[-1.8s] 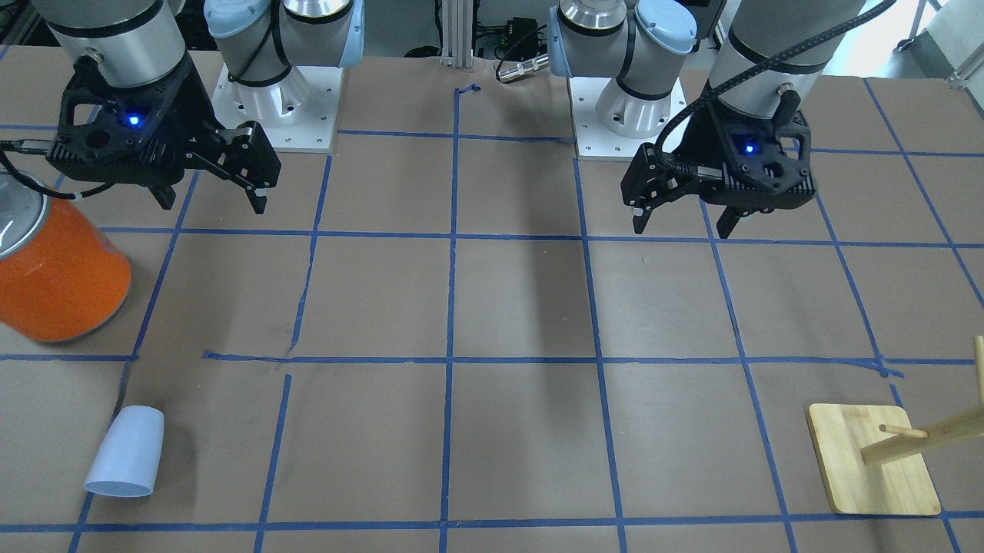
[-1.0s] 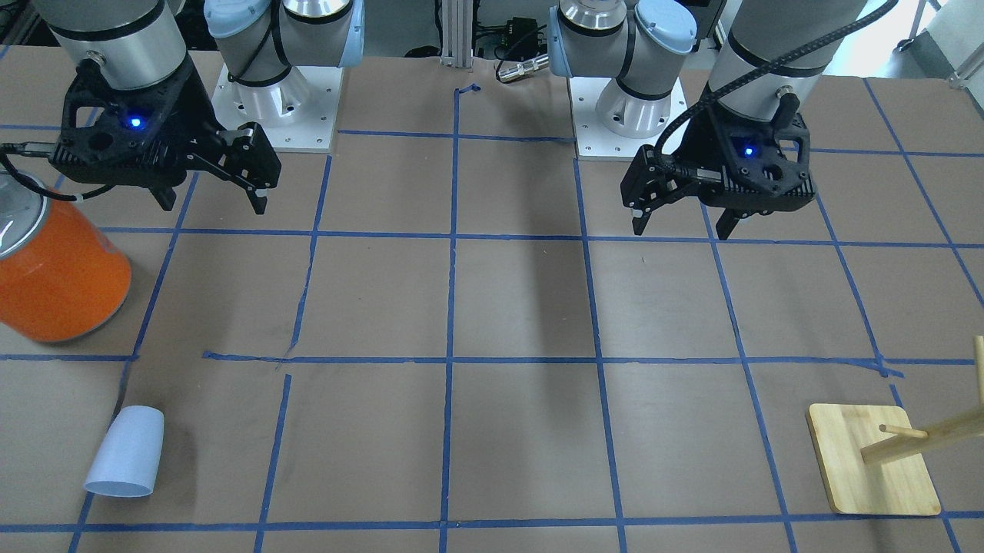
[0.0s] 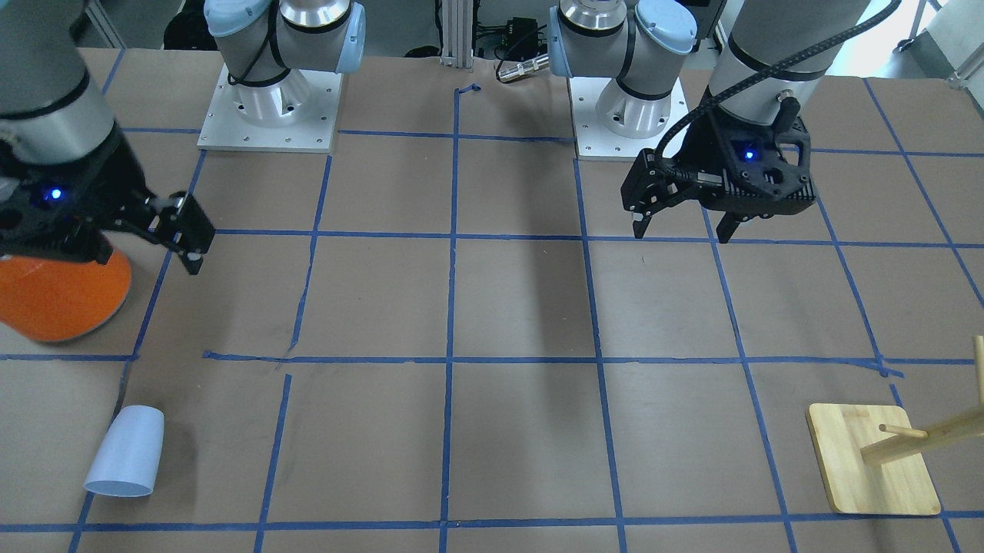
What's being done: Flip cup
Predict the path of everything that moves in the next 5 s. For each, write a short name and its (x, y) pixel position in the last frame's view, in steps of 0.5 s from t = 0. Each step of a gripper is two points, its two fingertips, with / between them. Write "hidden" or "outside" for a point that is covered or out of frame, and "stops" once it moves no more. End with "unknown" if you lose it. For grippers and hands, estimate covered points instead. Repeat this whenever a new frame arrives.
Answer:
light blue cup: (128, 452) (128, 452) (128, 451) (131, 451) (181, 441) (299, 420) (401, 405) (453, 400) (470, 388) (480, 375) (487, 366)
robot's right gripper: (194, 267)/(111, 258) (137, 394)/(64, 387) (157, 447)/(92, 445) (169, 457)/(108, 459) (191, 444)/(136, 450) (319, 399)/(264, 419) (417, 377)/(375, 414) (467, 379)/(450, 424) (501, 362)/(500, 405) (493, 350)/(495, 391) (491, 343)/(492, 391)

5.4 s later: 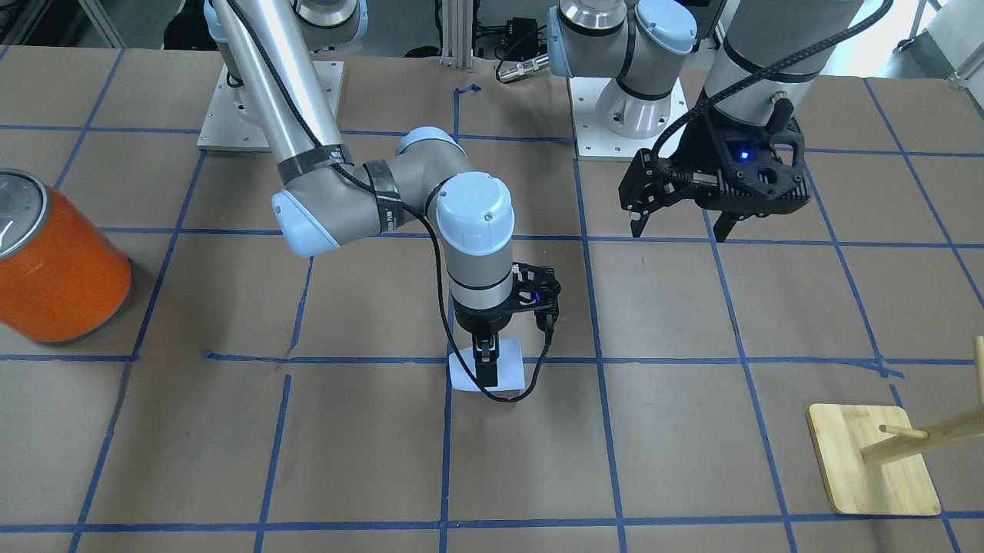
light blue cup: (487, 366) (487, 366) (487, 366) (487, 366) (487, 366) (487, 366) (487, 366) (487, 366) (486, 369) (485, 373) (516, 391)
robot's left gripper: (712, 237)/(637, 234) (707, 228)/(632, 222) (669, 231)/(604, 216) (631, 277)/(580, 262) (597, 325)/(553, 313) (569, 342)/(531, 330) (532, 349)/(500, 337) (514, 356)/(485, 346) (491, 365)/(476, 360) (483, 367)/(481, 367) (487, 386)/(486, 386)
robot's right gripper: (487, 328)/(488, 378) (434, 274)/(420, 329) (296, 210)/(237, 259) (262, 179)/(177, 198) (260, 173)/(179, 165) (263, 172)/(185, 161) (268, 171)/(189, 161) (278, 168)/(198, 162) stops

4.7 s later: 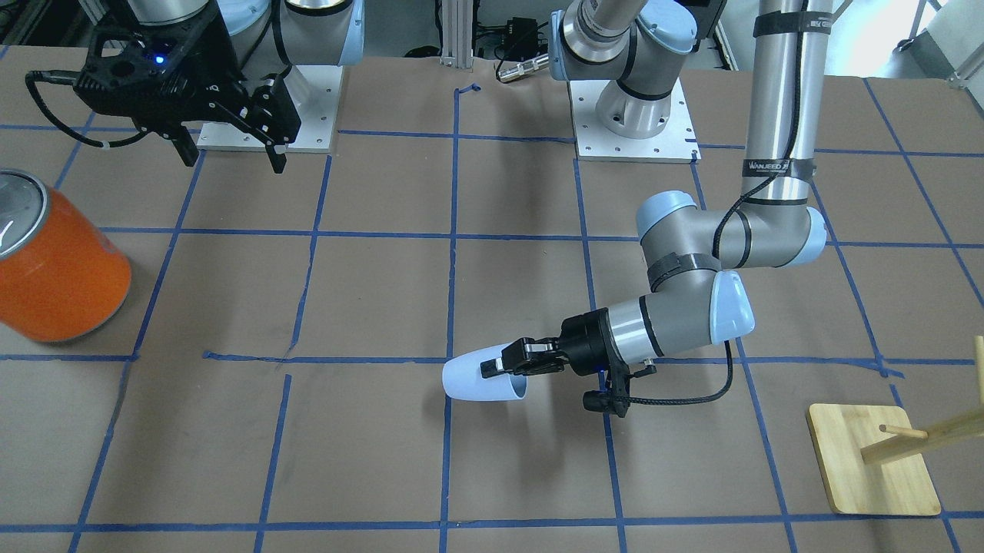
light blue cup: (484, 375) (536, 400) (589, 424) (663, 428) (706, 433) (707, 439) stops
robot's left gripper: (483, 371)/(481, 371) (502, 396)/(500, 396) (573, 418)/(571, 418) (660, 418)/(656, 418) (690, 429)/(686, 428) (693, 439)/(689, 438) (688, 439)/(684, 439) (718, 437)/(671, 430) (733, 368)/(660, 364) (716, 249)/(636, 248) (723, 218)/(642, 216)

